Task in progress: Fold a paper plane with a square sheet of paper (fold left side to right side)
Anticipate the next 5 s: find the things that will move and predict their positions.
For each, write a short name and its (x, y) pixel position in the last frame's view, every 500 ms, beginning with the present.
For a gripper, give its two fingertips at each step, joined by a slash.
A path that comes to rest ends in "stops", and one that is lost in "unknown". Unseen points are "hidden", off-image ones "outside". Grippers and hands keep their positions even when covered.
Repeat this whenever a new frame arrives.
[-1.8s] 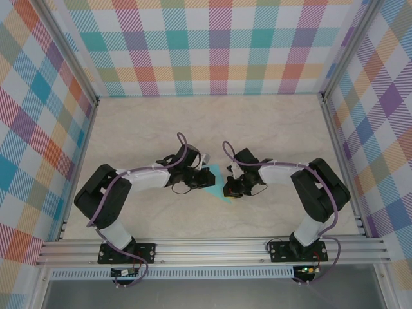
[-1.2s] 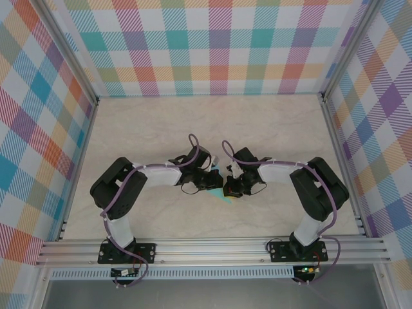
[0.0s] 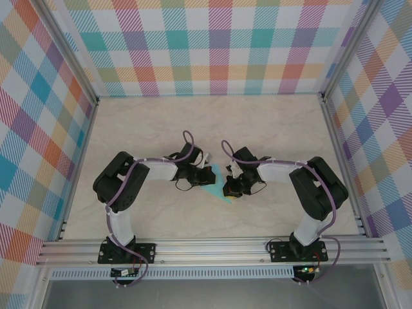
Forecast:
light blue paper sheet: (213, 181) (213, 181) (214, 180) (216, 170) (219, 158) (217, 144) (216, 140) (218, 150) (221, 168) (223, 171) (223, 173)
robot's left gripper: (215, 182)/(215, 182) (205, 170)/(208, 170) (194, 170)/(203, 167) (210, 174)/(216, 171) (219, 161)/(219, 161) (212, 127)/(212, 127) (213, 130)/(213, 130) (191, 136)/(206, 138) (133, 146)/(156, 141) (125, 149)/(149, 143) (139, 149)/(163, 145)
robot's right gripper: (225, 197)/(225, 197) (223, 196)/(225, 197) (228, 174)/(244, 173) (241, 179)/(261, 177) (242, 179)/(259, 178) (226, 162)/(233, 163) (222, 155)/(223, 153) (226, 158)/(227, 158) (233, 171)/(234, 170) (228, 178)/(230, 173) (216, 193)/(230, 174)

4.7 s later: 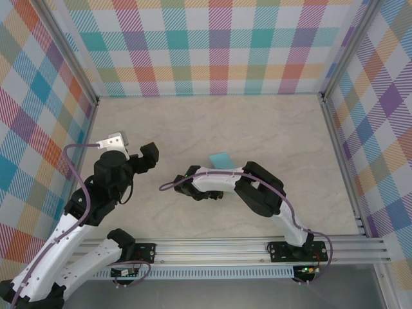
light blue paper sheet: (223, 173) (223, 173) (223, 174) (224, 175) (224, 177) (225, 180) (226, 181) (226, 183) (223, 185) stops
robot's left gripper: (128, 150)/(152, 144) (159, 149)/(181, 145) (199, 165)/(212, 160) (216, 166)/(217, 165) (217, 166)/(217, 166) (218, 169)/(218, 169) (219, 170)/(219, 170) (217, 167)/(223, 167) (204, 168)/(216, 173) (215, 200)/(227, 208) (217, 199)/(225, 205)
robot's right gripper: (225, 186)/(229, 176) (215, 188)/(234, 172) (239, 173)/(255, 173) (242, 172)/(254, 176) (238, 174)/(247, 176) (231, 168)/(237, 169) (231, 170)/(233, 171) (232, 174)/(232, 174) (229, 177)/(229, 177) stops

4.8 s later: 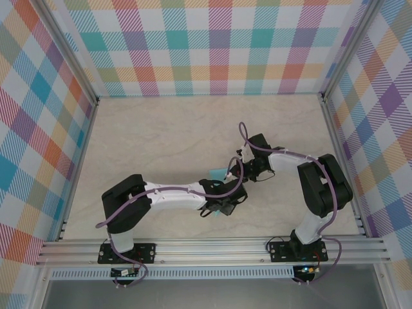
robot's left gripper: (219, 196)/(230, 204) (217, 200)/(222, 204) (218, 200)/(220, 202) (221, 201)/(222, 202) (225, 198)/(225, 198) (227, 197)/(227, 197) (228, 197)/(228, 197) (227, 197)/(228, 197) (225, 196)/(229, 196) (213, 183)/(220, 182) (218, 181)/(222, 179)
robot's right gripper: (229, 179)/(229, 179) (229, 180)/(229, 180) (228, 179)/(230, 180) (239, 159)/(250, 164) (246, 170)/(257, 175) (238, 183)/(247, 187) (229, 183)/(238, 186) stops

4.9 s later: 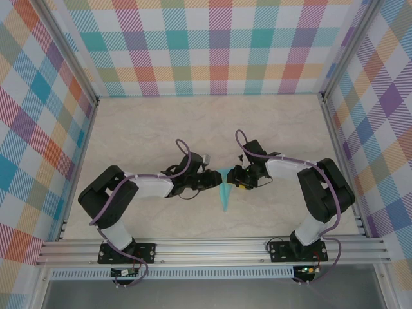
robot's right gripper: (228, 183)/(236, 186) (228, 183)/(236, 186) (228, 183)/(236, 186) (228, 183)/(236, 186) (228, 183)/(236, 186) (227, 183)/(236, 186) (225, 175)/(237, 180) (220, 167)/(234, 174) (228, 171)/(233, 173) (227, 178)/(229, 179) (223, 176)/(225, 176)

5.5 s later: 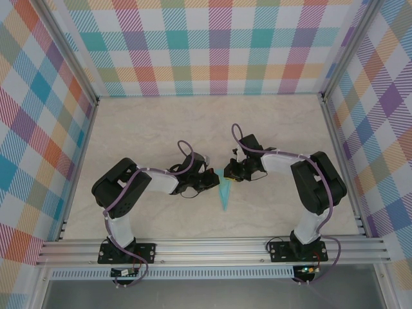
robot's left gripper: (219, 182)/(219, 182) (219, 182)/(219, 182) (216, 181)/(219, 180) (221, 188)/(225, 187) (227, 197)/(230, 196) (227, 198)/(230, 197) (228, 199)/(230, 198) (226, 201)/(229, 200) (226, 203)/(227, 203) stops
robot's right gripper: (224, 177)/(226, 178) (225, 179)/(227, 179) (226, 180)/(228, 180) (226, 180)/(228, 180) (226, 180)/(228, 180) (226, 180)/(228, 180) (226, 180)/(228, 181) (226, 180)/(228, 181) (231, 176)/(231, 176) (228, 188)/(228, 188) (223, 191)/(223, 191)

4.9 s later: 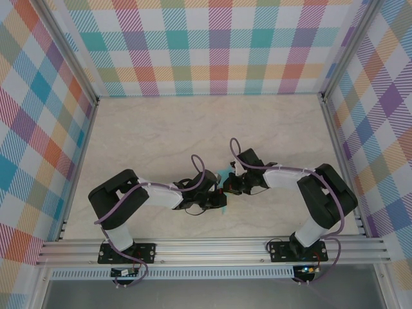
robot's right gripper: (223, 191)/(223, 191) (224, 190)/(224, 190) (225, 186)/(225, 186) (228, 179)/(228, 179) (232, 168)/(232, 168) (237, 158)/(237, 158) (228, 178)/(228, 178) stops

